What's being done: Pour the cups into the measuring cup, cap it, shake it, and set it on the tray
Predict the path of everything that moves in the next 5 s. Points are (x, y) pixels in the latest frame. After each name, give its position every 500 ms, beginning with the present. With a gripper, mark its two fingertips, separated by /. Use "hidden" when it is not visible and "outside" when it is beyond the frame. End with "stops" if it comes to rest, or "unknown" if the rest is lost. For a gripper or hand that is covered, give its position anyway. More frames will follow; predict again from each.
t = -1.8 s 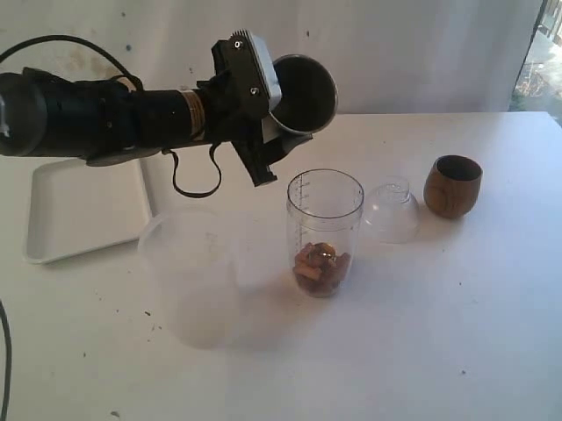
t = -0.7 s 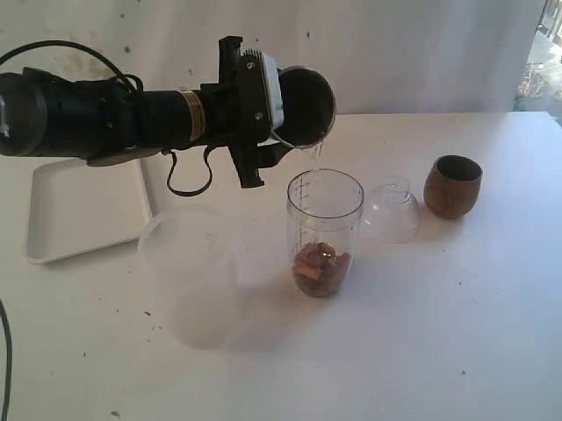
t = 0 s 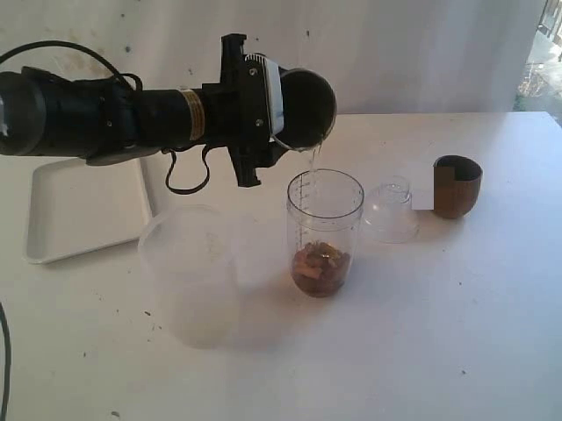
steel cup: (296, 109) (297, 112) (298, 114) (299, 115) (270, 108) (242, 101) (226, 118) (225, 149) (225, 162) stops
robot's left gripper: (309, 71)/(314, 134) (312, 70)/(313, 134) (314, 69)/(311, 132) (316, 67)/(310, 129) (311, 65)/(328, 126) (274, 75)/(314, 96) (227, 99)/(264, 120) (246, 146)/(278, 166) (241, 150)/(274, 169) (241, 151)/(274, 167) (235, 147)/(280, 169)

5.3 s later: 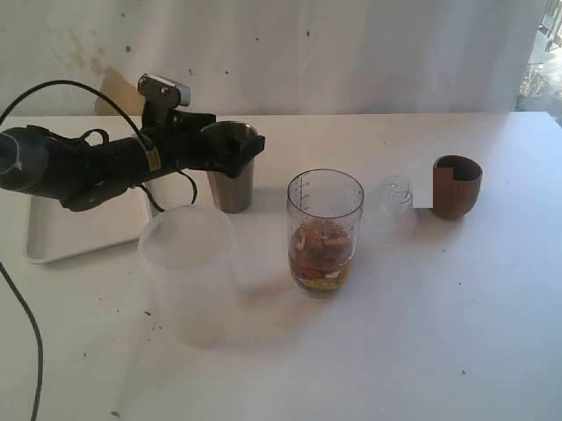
robot's left gripper: (233, 119)/(280, 141) (225, 81)/(276, 103) outside outside outside outside outside outside outside outside outside

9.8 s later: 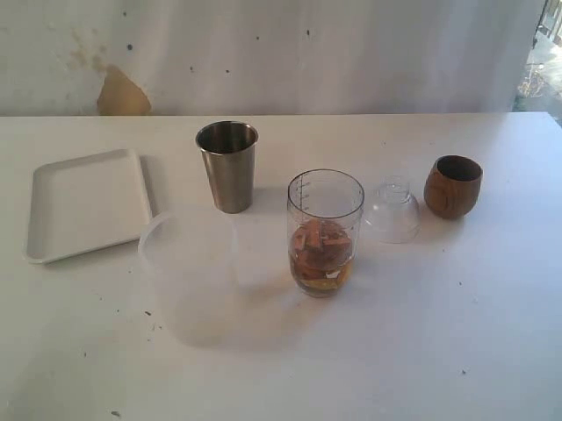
robot's right gripper: outside outside outside (436, 115)/(502, 112) (365, 178)/(418, 170) (363, 168)/(417, 159) (389, 162)/(446, 160) (378, 175)/(432, 174) (372, 187)/(422, 187) (366, 195)/(414, 194) (375, 198)/(400, 197)

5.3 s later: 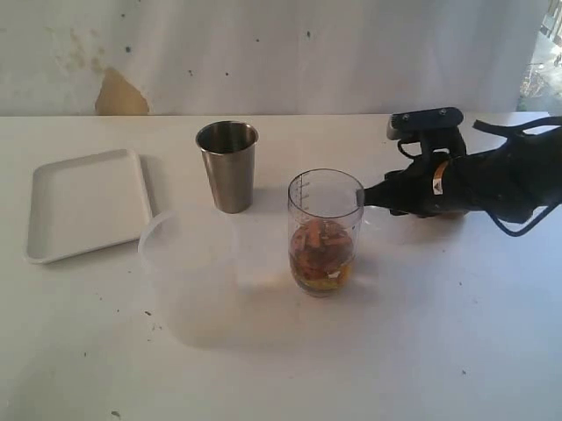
clear domed lid: (389, 211) (433, 136) (434, 130) (364, 162) (335, 169) (329, 176) (328, 179) stops
robot's right gripper: (377, 197)/(402, 194) (422, 119)/(454, 115) (429, 105)/(465, 102) (347, 138)/(380, 130) (327, 156)/(357, 148) (321, 166)/(351, 157) (322, 169)/(351, 159) (312, 167)/(360, 148) (340, 119)/(341, 119) (316, 152)/(317, 152) (314, 152)/(314, 152)

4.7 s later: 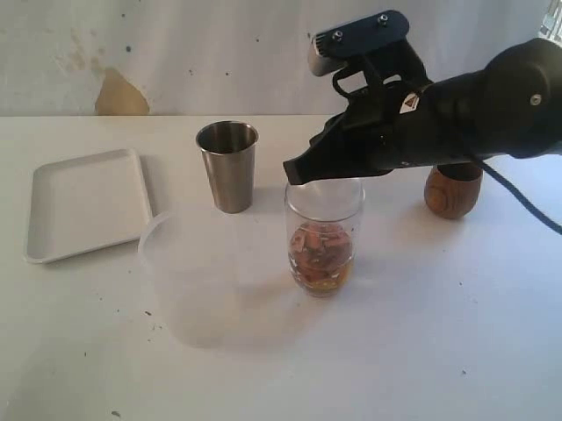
robot's right gripper: (314, 153)/(314, 153) (316, 143)/(316, 143) (319, 126)/(319, 126) (315, 145)/(315, 145) (320, 122)/(320, 122) (342, 135)/(343, 135) (346, 97)/(362, 92) (317, 124)/(402, 93) (319, 197)/(401, 161) (308, 257)/(384, 216) (305, 272)/(377, 234)

